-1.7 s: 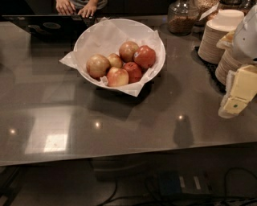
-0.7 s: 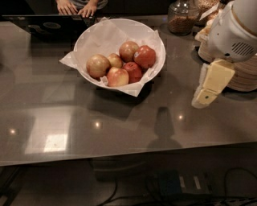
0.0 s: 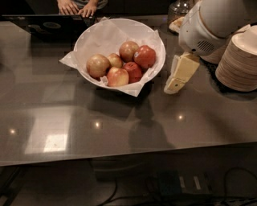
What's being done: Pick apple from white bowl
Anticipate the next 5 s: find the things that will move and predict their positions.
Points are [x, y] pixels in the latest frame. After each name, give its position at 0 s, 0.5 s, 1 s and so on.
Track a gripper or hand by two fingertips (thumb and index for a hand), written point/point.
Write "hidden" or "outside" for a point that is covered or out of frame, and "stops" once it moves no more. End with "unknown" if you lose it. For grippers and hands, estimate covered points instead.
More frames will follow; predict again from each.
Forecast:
robot gripper: [167, 91]/[170, 27] [166, 91]/[169, 28] [153, 84]/[158, 29] [137, 76]/[144, 29] [124, 71]/[130, 28] [117, 69]/[121, 32] [110, 67]/[112, 35] [104, 69]/[105, 43] [102, 71]/[103, 46] [100, 72]/[101, 49] [96, 73]/[98, 50]
human hand on the left: [79, 10]/[77, 14] [77, 10]/[75, 14] [72, 10]/[70, 14] [67, 11]/[64, 14] [68, 14]/[63, 17] [61, 14]/[53, 17] [53, 14]/[44, 16] [55, 14]/[49, 17] [64, 12]/[61, 16] [73, 9]/[72, 14] [72, 8]/[73, 14]
human hand on the right: [78, 14]/[84, 17] [78, 14]/[83, 17] [78, 14]/[83, 17] [77, 14]/[81, 17] [74, 14]/[78, 18] [76, 14]/[79, 17] [78, 14]/[80, 16] [82, 14]/[84, 17] stops

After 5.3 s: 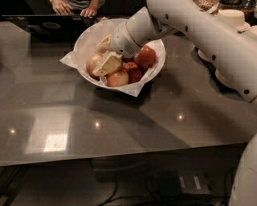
large red-yellow apple: [98, 66] [98, 66] [98, 66] [98, 65] [98, 65] [100, 63] [102, 58] [104, 55] [106, 53] [98, 65] [95, 68]
small yellow-red apple: [114, 62] [114, 62] [114, 62] [114, 62] [114, 62] [113, 63] [111, 66] [107, 68] stops
medium red-green apple: [129, 51] [129, 51] [129, 51] [129, 51] [129, 51] [128, 52] [126, 54] [123, 56] stops
robot gripper: [94, 73]/[96, 51] [93, 75]/[94, 53] [92, 76]/[94, 55] [92, 76]/[94, 56] [92, 76]/[94, 56] [93, 73]/[94, 51] [96, 68]/[97, 44] [99, 62]/[99, 39] [103, 56]/[102, 35] [107, 46]/[105, 38] [109, 44]/[106, 40]

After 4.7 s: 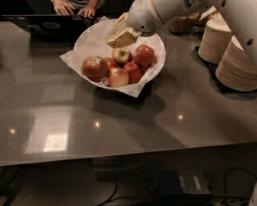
robot gripper: [108, 43]/[106, 39] [109, 44]/[107, 41] [108, 59]/[105, 37] [105, 72]/[102, 35] [98, 67]/[96, 43] [98, 71]/[95, 42] [98, 75]/[94, 41] [97, 77]/[93, 43] [94, 76]/[91, 49] [95, 78]/[93, 53] [95, 78]/[94, 56]
human hand on the left: [75, 9]/[73, 14] [72, 8]/[71, 14] [73, 9]/[71, 14] [70, 9]/[67, 14] [58, 5]/[55, 12] [45, 14]/[41, 19] [32, 24]/[26, 27] [23, 30]/[16, 32] [23, 30]/[16, 32] [24, 29]/[17, 31] [25, 29]/[18, 31]
human hand on the right: [78, 14]/[85, 17] [78, 14]/[85, 17] [78, 14]/[85, 17] [80, 14]/[86, 17] [85, 12]/[88, 15] [98, 14]/[102, 16] [111, 16]/[116, 18] [116, 17]/[123, 18] [106, 17]/[114, 18] [104, 17]/[111, 18] [103, 17]/[111, 18]

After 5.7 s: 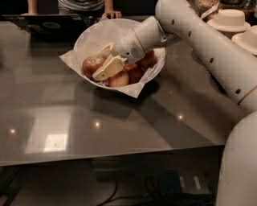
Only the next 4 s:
large red-yellow apple: [95, 68] [95, 68] [95, 68] [95, 65] [95, 60] [99, 53] [112, 49] [128, 50] [141, 54]
robot gripper: [94, 77]/[94, 58] [94, 77]/[94, 58] [94, 77]/[94, 58] [94, 74]/[94, 54] [94, 69]/[94, 48] [99, 64]/[98, 41] [112, 62]/[110, 36] [128, 64]/[125, 35] [141, 70]/[137, 39]
human hand on the left: [27, 28]/[20, 30] [27, 28]/[20, 30] [25, 29]/[18, 31] [24, 30]/[17, 31] [24, 30]/[17, 32] [23, 30]/[16, 31] [22, 30]/[16, 32] [23, 31]/[16, 33] [24, 30]/[18, 32]

